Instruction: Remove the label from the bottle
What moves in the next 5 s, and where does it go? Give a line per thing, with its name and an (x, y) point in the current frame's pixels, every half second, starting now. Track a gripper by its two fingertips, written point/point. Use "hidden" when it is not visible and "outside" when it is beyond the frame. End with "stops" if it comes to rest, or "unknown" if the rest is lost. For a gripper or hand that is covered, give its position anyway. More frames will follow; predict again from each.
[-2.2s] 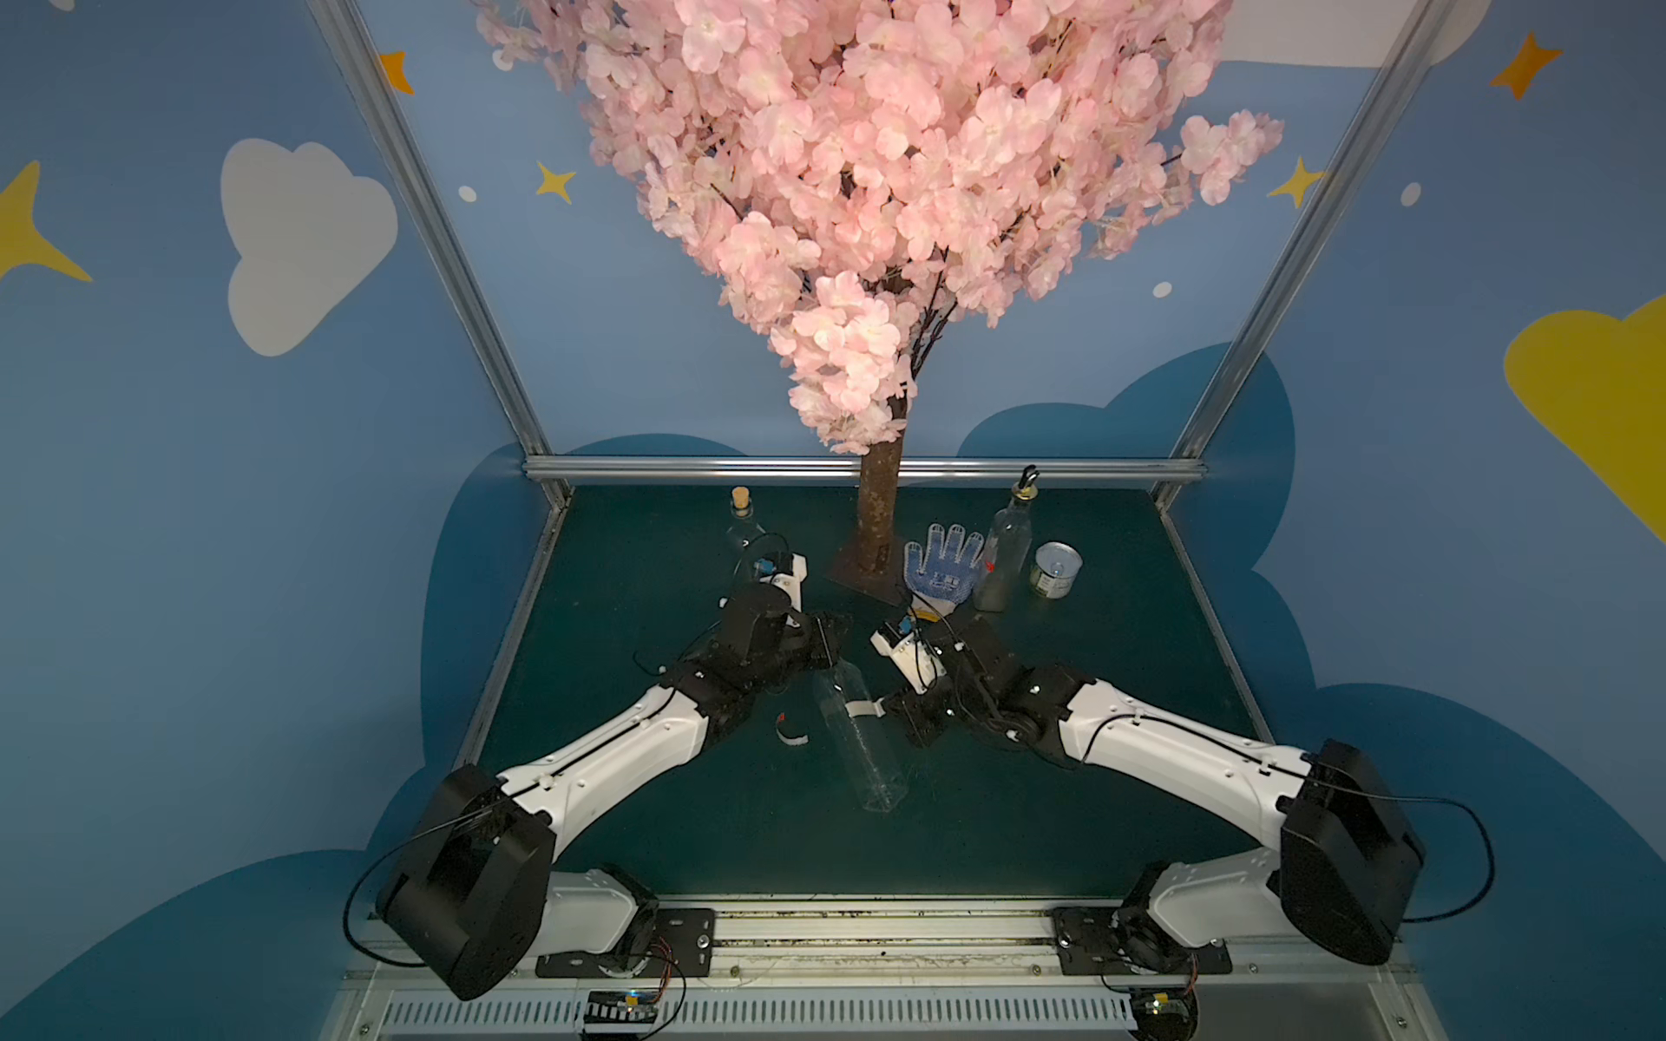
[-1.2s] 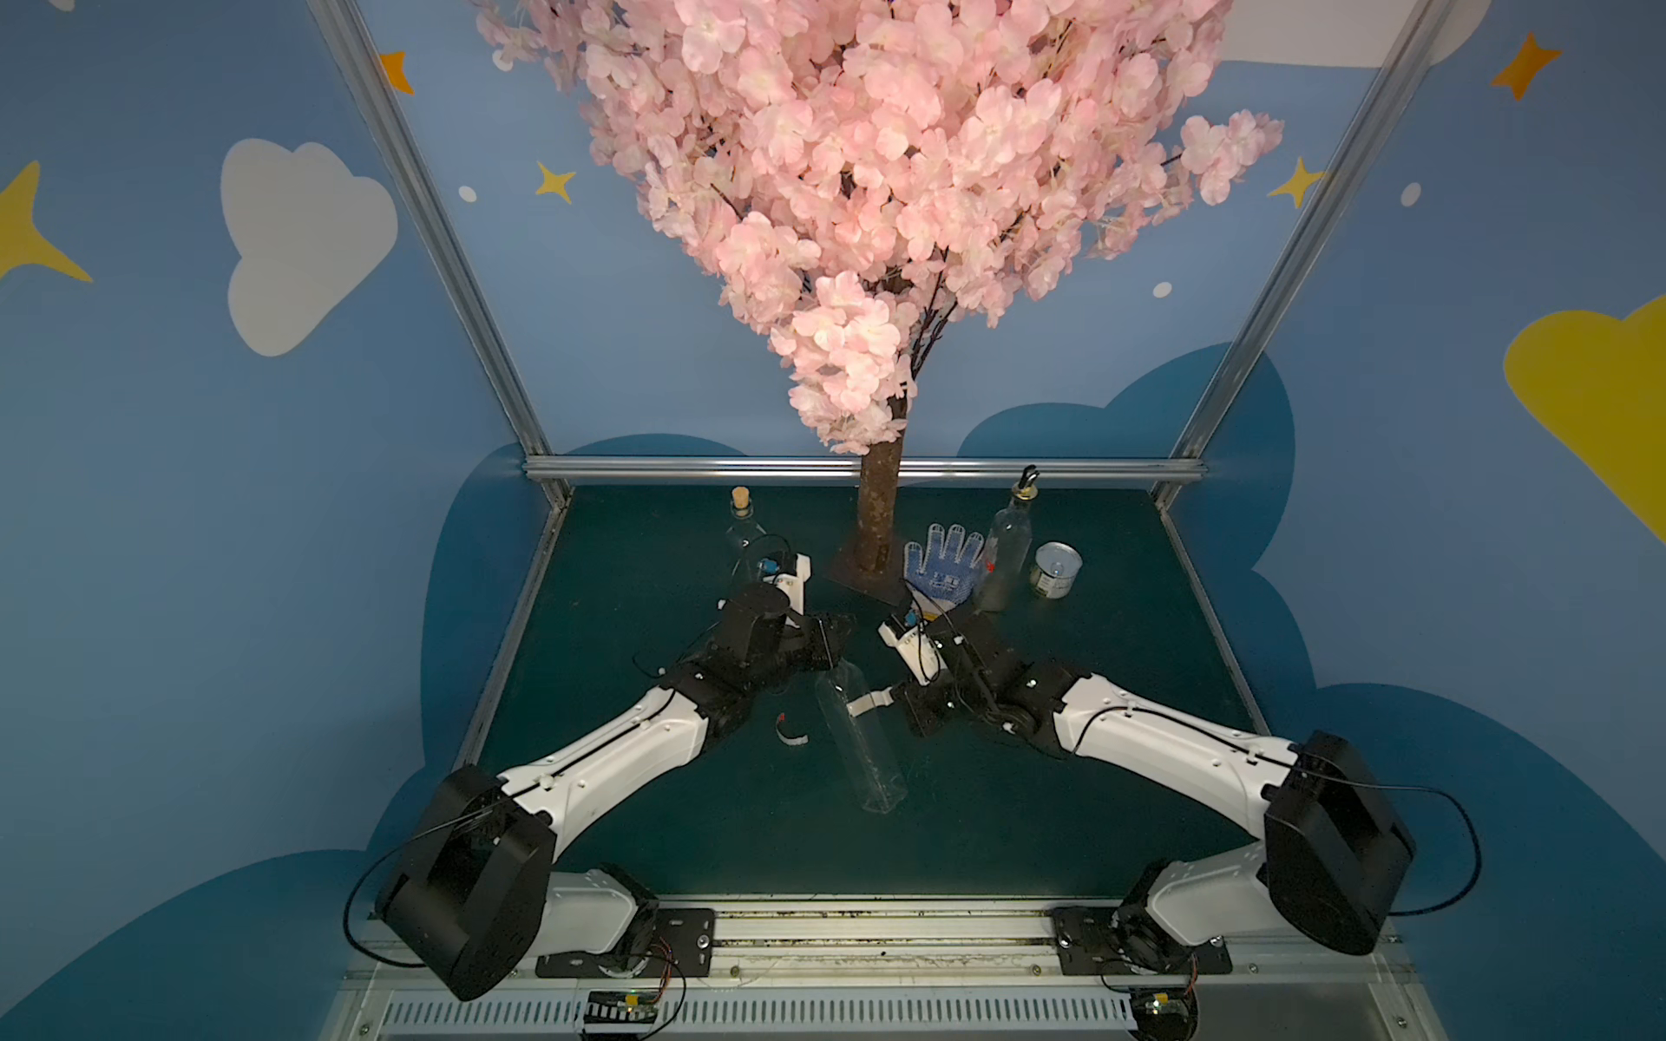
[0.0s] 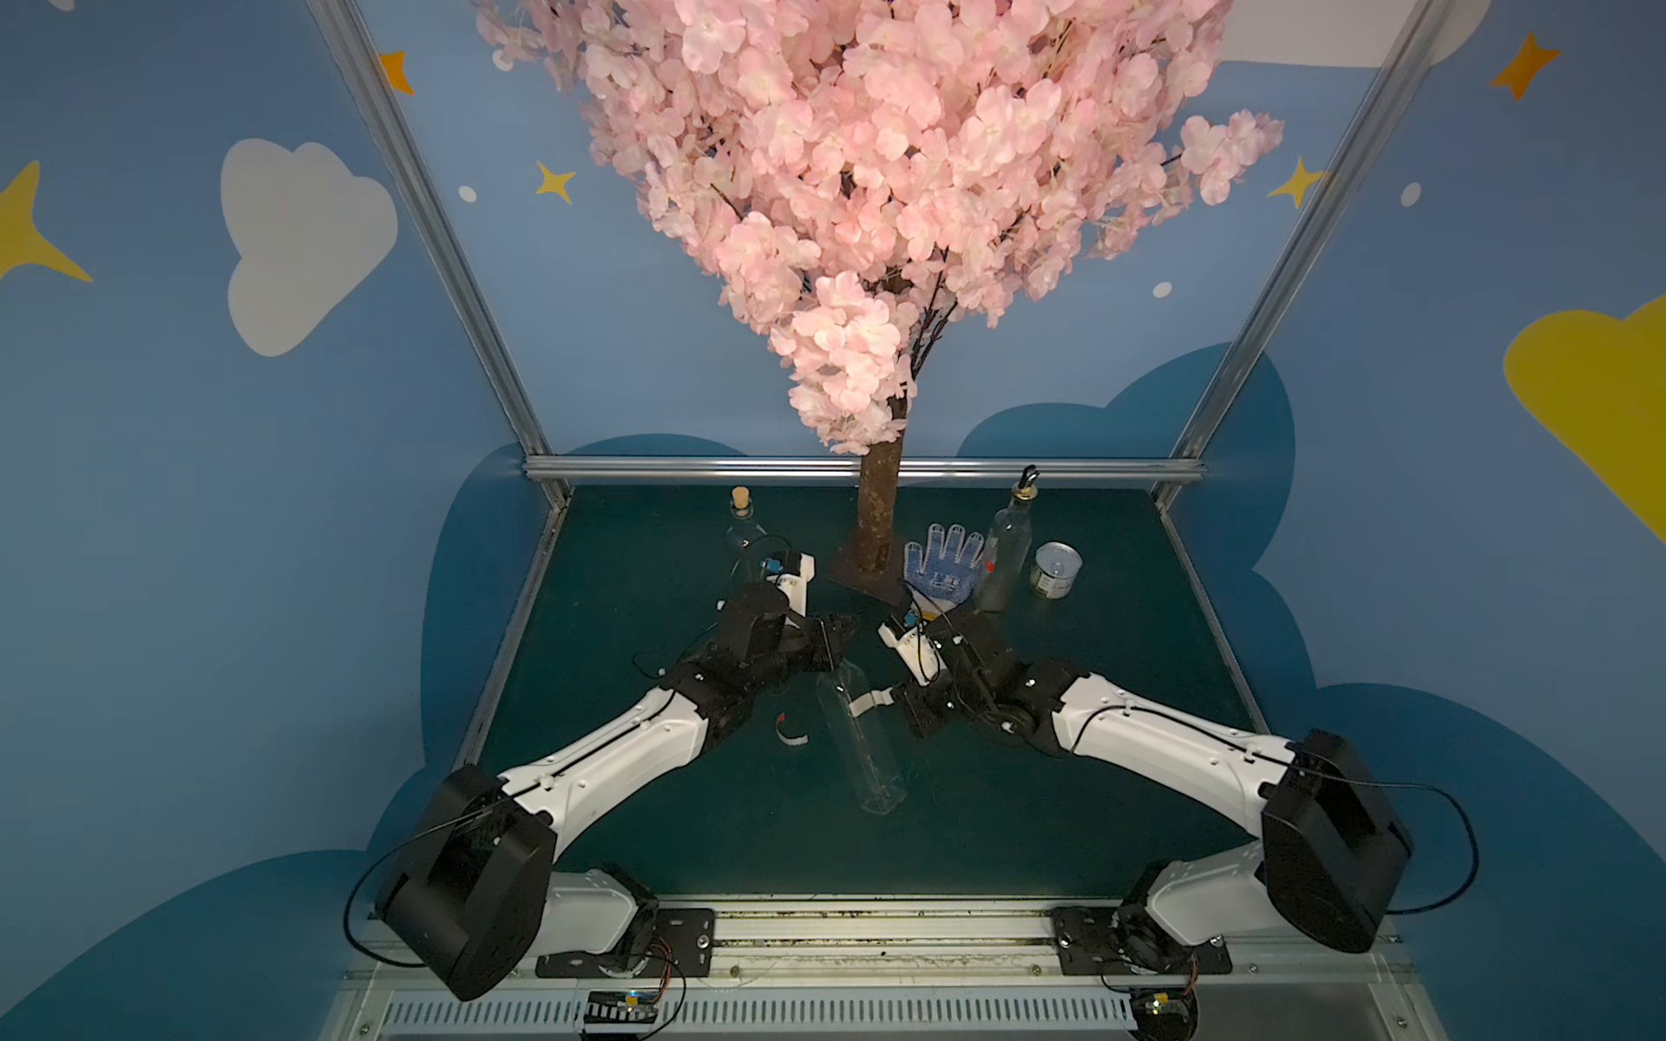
clear bottle with black cap: (862, 729) (863, 733) (864, 737) (864, 740) (863, 743) (862, 746) (857, 719) (843, 664) (836, 615) (836, 591) (836, 587)
orange and white label: (869, 703) (871, 703) (873, 703) (876, 700) (879, 692) (881, 685) (886, 669) (891, 659) stops
left gripper: (841, 645)/(841, 661) (845, 648)/(844, 664) (849, 651)/(847, 667) (852, 655)/(849, 670) (854, 658)/(850, 674) (856, 662)/(851, 678) (856, 640)/(851, 657) (852, 593)/(846, 610) (849, 560)/(842, 576) (847, 545)/(841, 560) (845, 534)/(844, 554)
right gripper: (890, 692)/(890, 700) (892, 691)/(892, 699) (894, 690)/(894, 698) (896, 688)/(896, 696) (898, 683)/(898, 691) (900, 679)/(900, 686) (901, 664)/(901, 672) (902, 654)/(902, 662) stops

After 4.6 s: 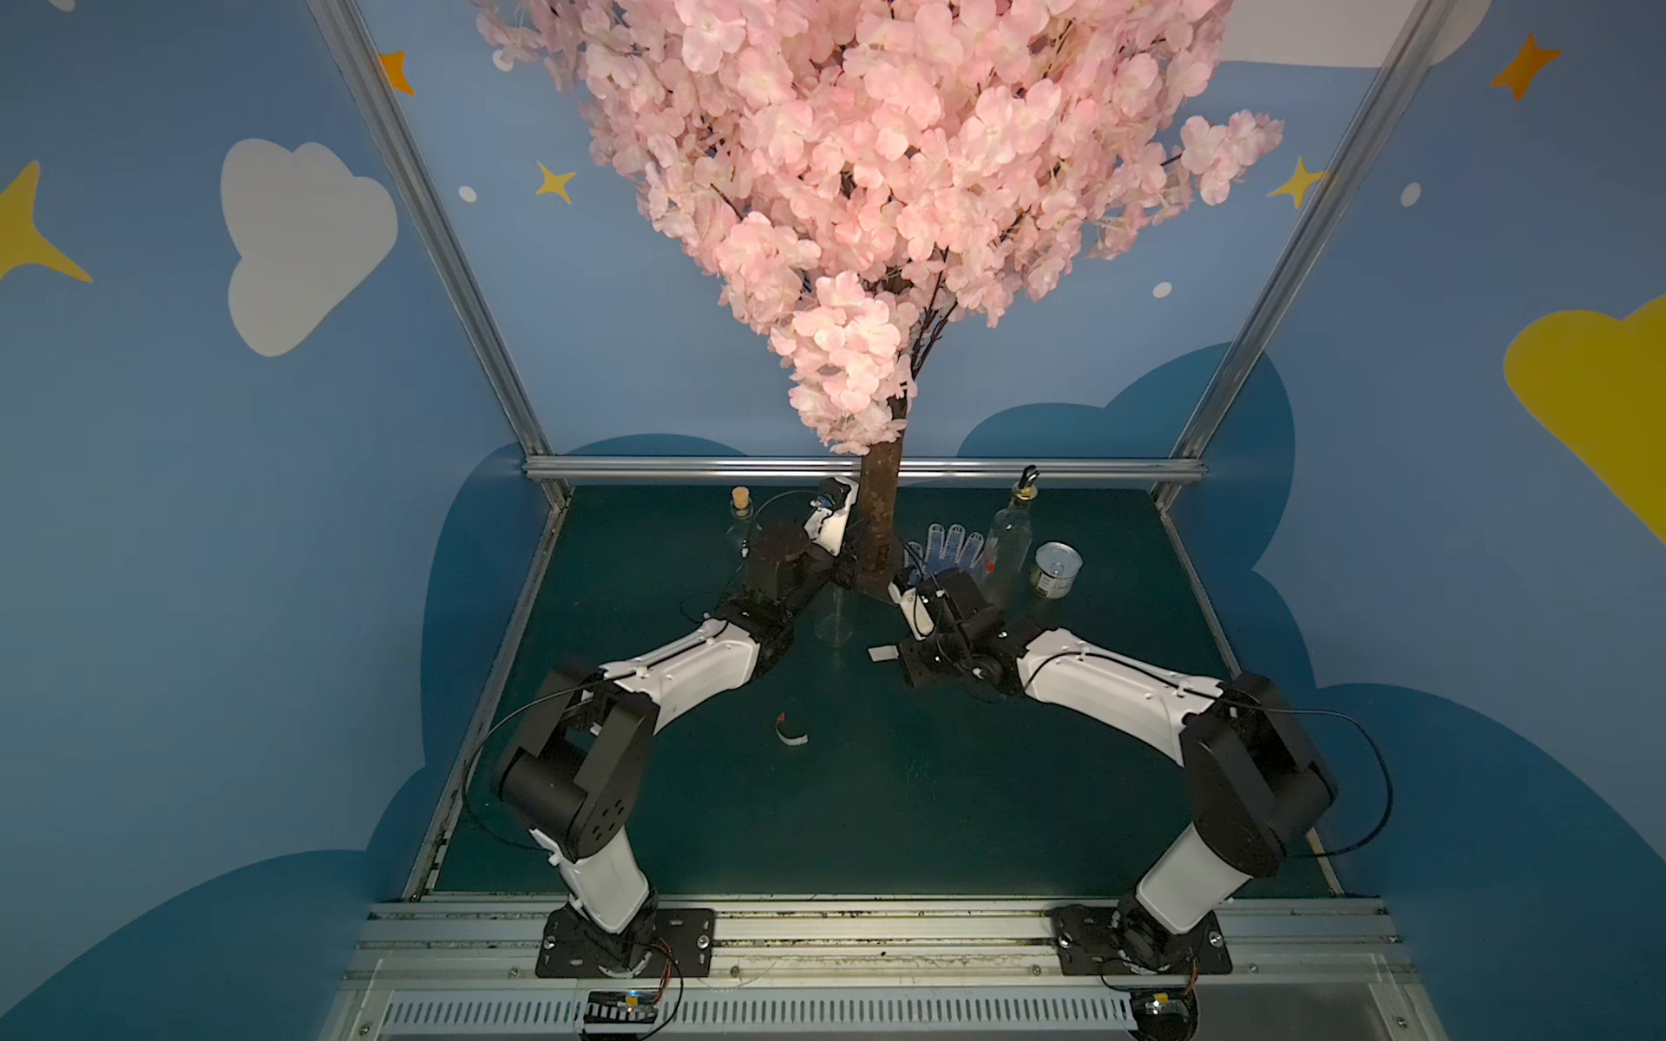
orange and white label: (885, 653) (881, 651) (873, 656) (857, 669) (851, 683) (856, 687) (863, 676) (871, 667) (861, 689) stops
left gripper: (846, 541)/(841, 557) (844, 532)/(845, 553) (831, 516)/(836, 548) (829, 605)/(830, 640) (846, 671)/(843, 698) (855, 681)/(853, 705) (859, 675)/(856, 701) (848, 688)/(838, 714) (855, 708)/(840, 734) (847, 685)/(857, 719) (852, 672)/(870, 708)
right gripper: (898, 648)/(898, 656) (894, 646)/(894, 654) (886, 651)/(886, 658) (870, 665)/(870, 673) (856, 678)/(856, 686) (861, 684)/(861, 692) (873, 673)/(873, 681) (884, 665)/(884, 672) (878, 682)/(878, 689) (892, 683)/(892, 691) (901, 680)/(901, 688)

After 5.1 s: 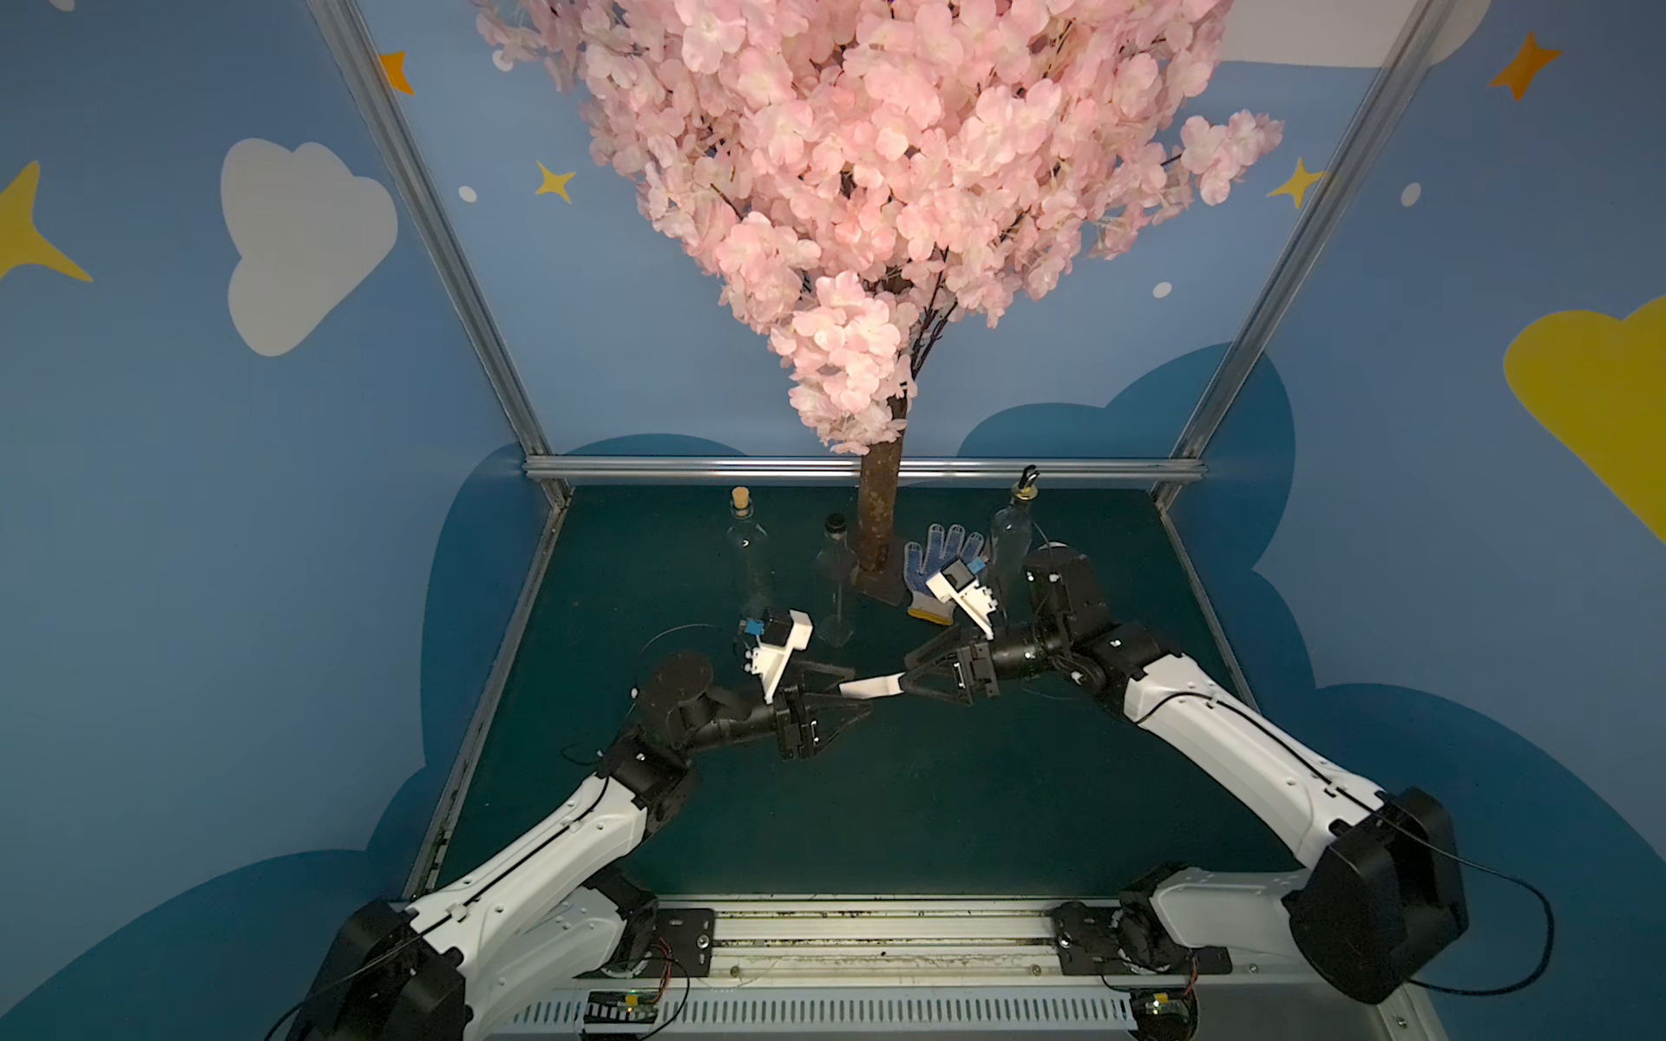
left gripper: (856, 674)/(872, 708) (864, 686)/(867, 696) (863, 685)/(866, 691) (860, 678)/(863, 685) (878, 690)/(878, 695) (887, 692)/(888, 697) (884, 691)/(885, 696) (881, 690)/(883, 695) (883, 690)/(884, 695) (884, 685)/(886, 695) (878, 673)/(888, 694)

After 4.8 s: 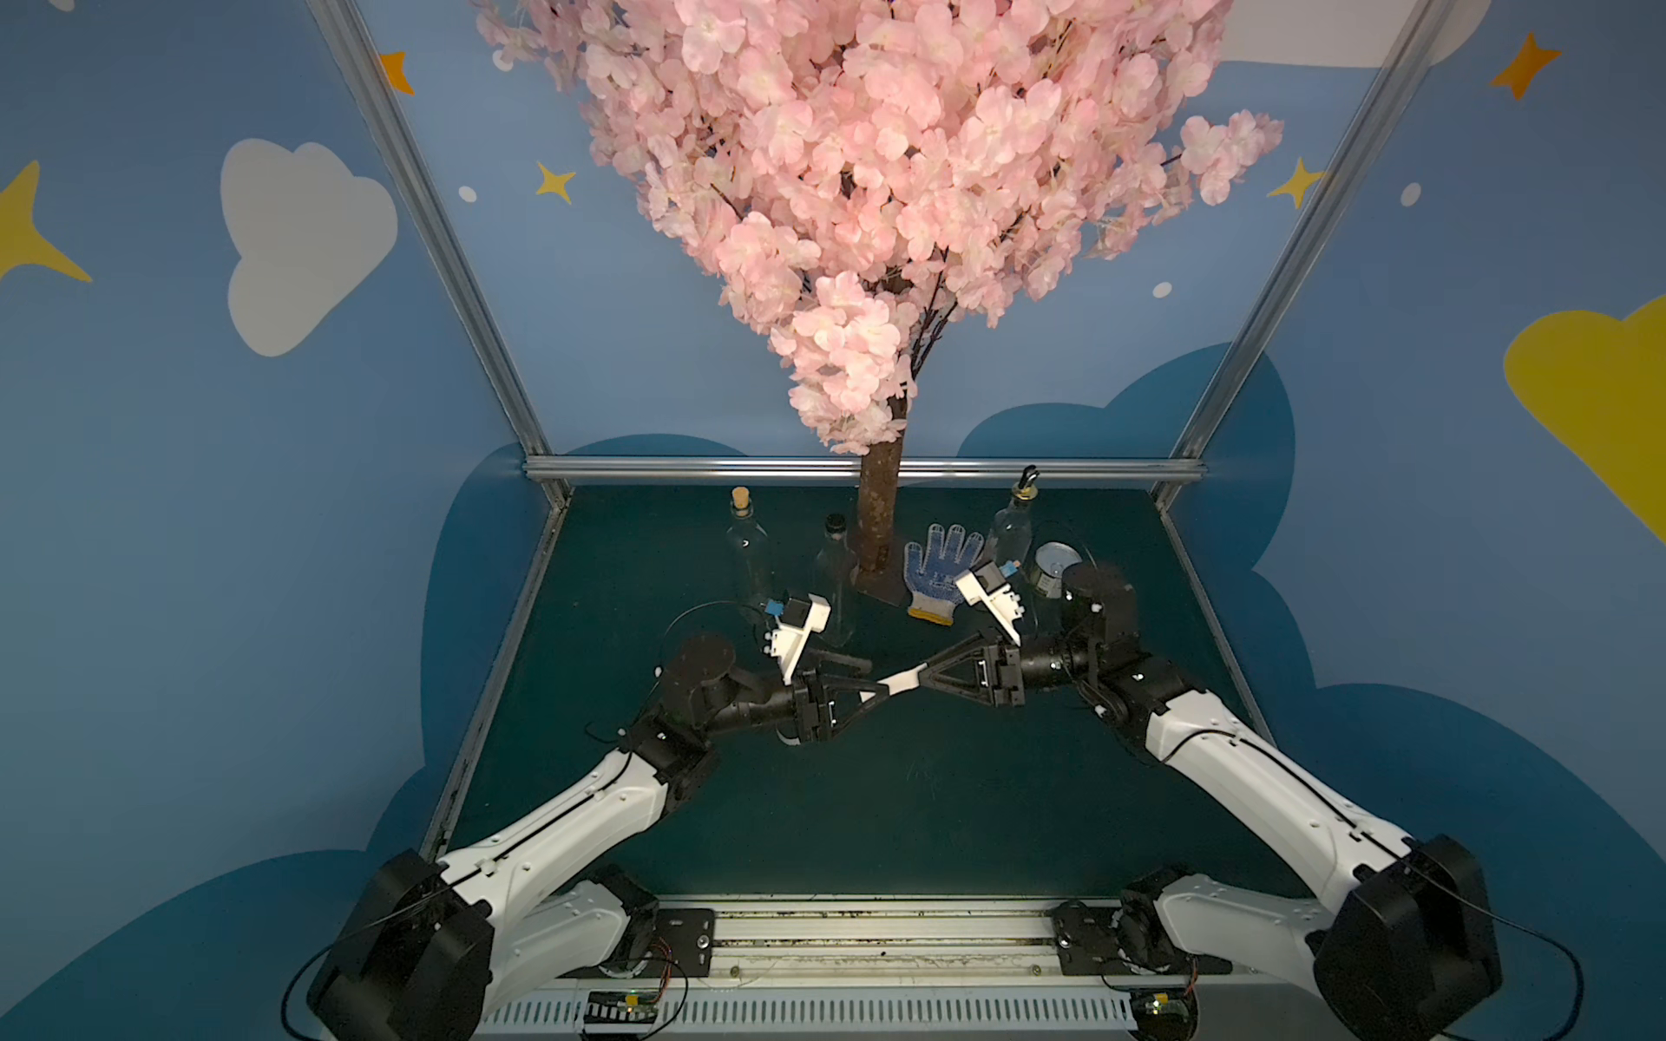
orange and white label: (895, 684) (891, 679) (887, 675) (885, 678) (885, 682) (880, 682) (886, 686) (896, 699) (905, 722) (895, 799) (895, 799)
right gripper: (919, 666)/(921, 684) (916, 666)/(919, 680) (912, 667)/(914, 677) (905, 671)/(905, 681) (898, 677)/(898, 684) (891, 677)/(892, 684) (897, 677)/(897, 684) (899, 675)/(901, 686) (901, 674)/(904, 687) (918, 655)/(922, 670) (962, 602)/(964, 621)

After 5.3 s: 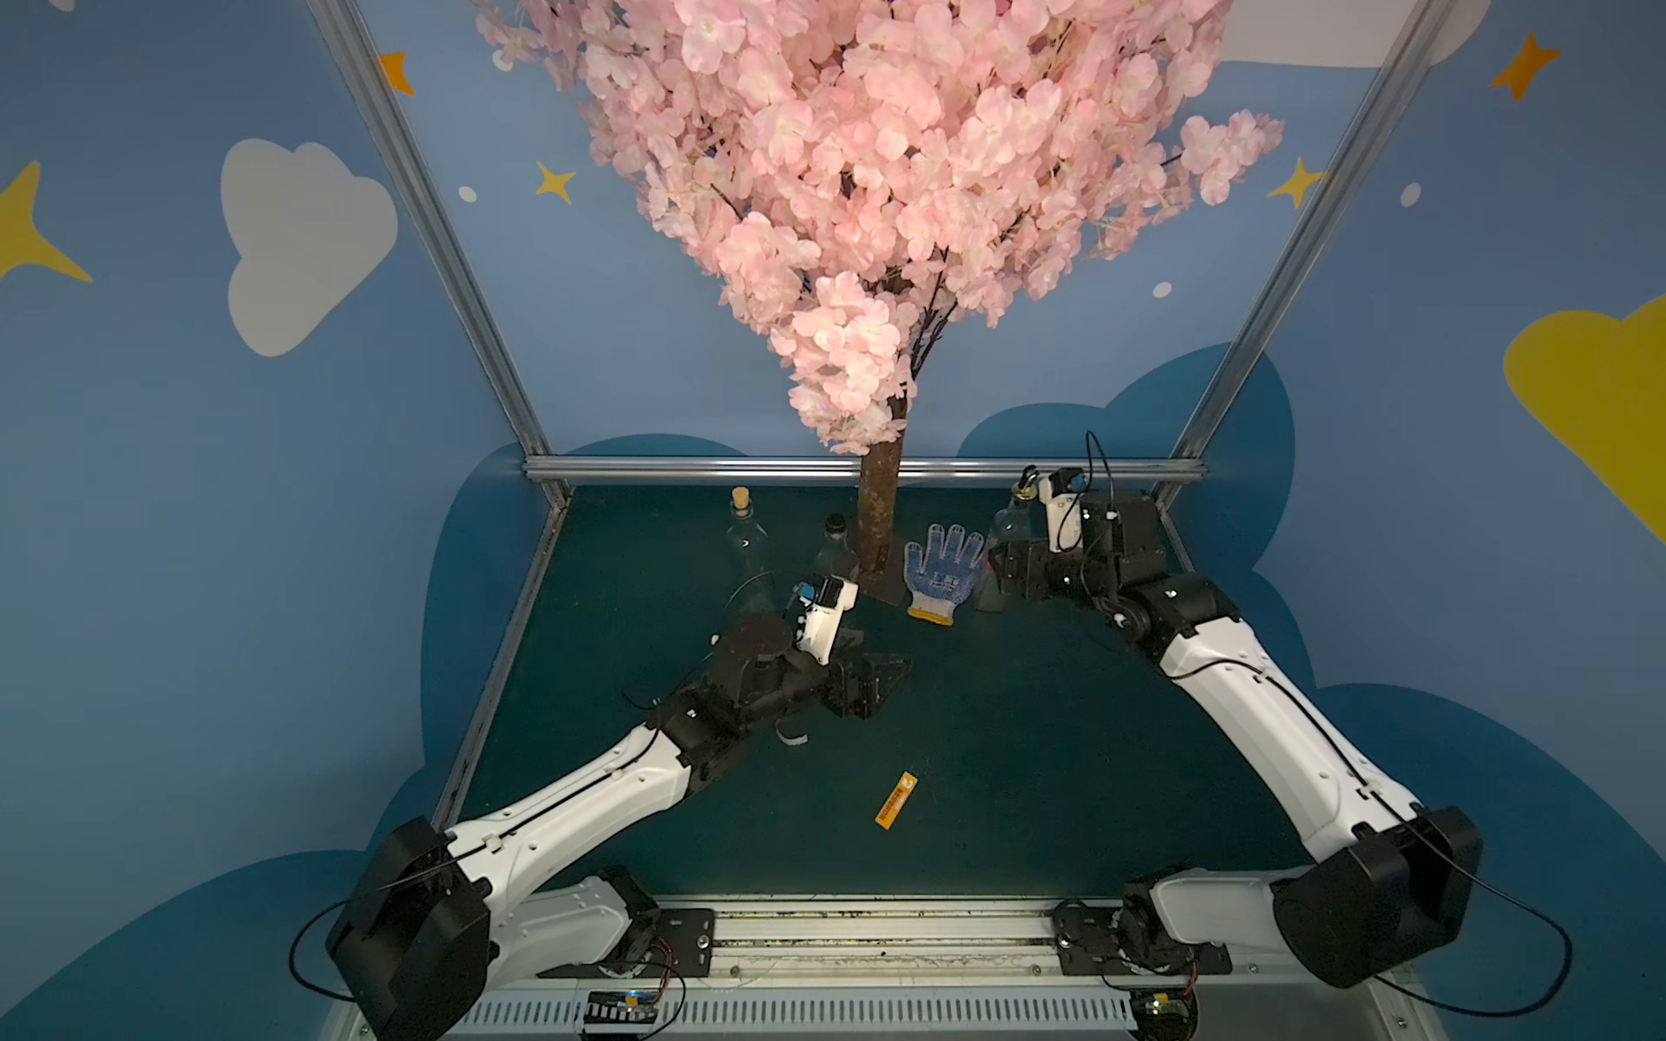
glass bottle with gold top: (1005, 547) (1005, 547) (1005, 547) (1005, 547) (1001, 555) (991, 570) (961, 623) (921, 671) (895, 680) stops
red label: (989, 557) (989, 557) (989, 557) (989, 557) (986, 564) (978, 582) (950, 636) (913, 685) (887, 698) stops
right gripper: (987, 552)/(989, 573) (1013, 500)/(1009, 527) (1016, 491)/(1013, 516) (1017, 496)/(1015, 513) (1013, 502)/(1011, 518) (1002, 515)/(999, 531) (972, 563)/(971, 579) (925, 609)/(925, 628) (894, 620)/(892, 642) (889, 624)/(880, 654) (909, 648)/(898, 679)

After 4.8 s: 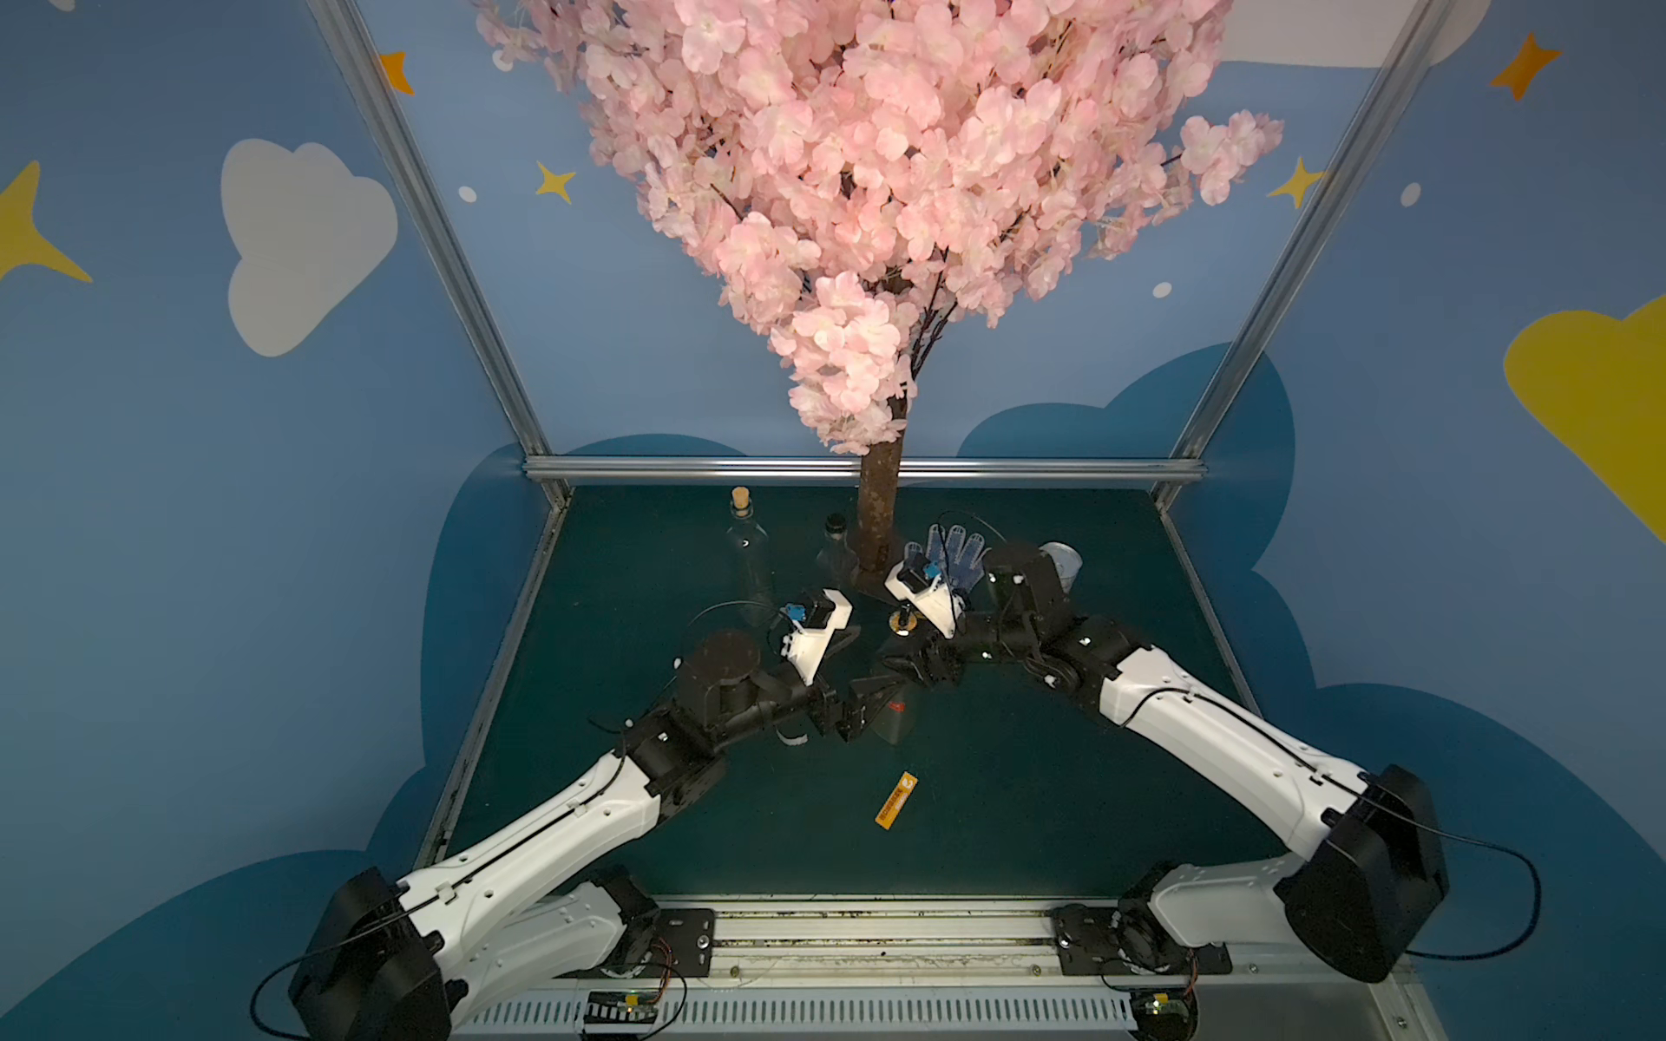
left gripper: (893, 677)/(898, 690) (885, 651)/(887, 671) (900, 620)/(903, 654) (919, 617)/(919, 648) (927, 629)/(923, 650) (922, 623)/(916, 641) (886, 599)/(876, 615) (867, 581)/(856, 597) (857, 572)/(847, 587) (856, 575)/(845, 591) (865, 592)/(854, 608)
right gripper: (893, 630)/(880, 664) (934, 674)/(924, 701) (958, 700)/(952, 725) (960, 702)/(955, 728) (953, 697)/(948, 725) (942, 705)/(939, 733) (911, 745)/(916, 770) (902, 713)/(902, 729) (903, 681)/(898, 690) (911, 683)/(906, 691) (930, 716)/(925, 730)

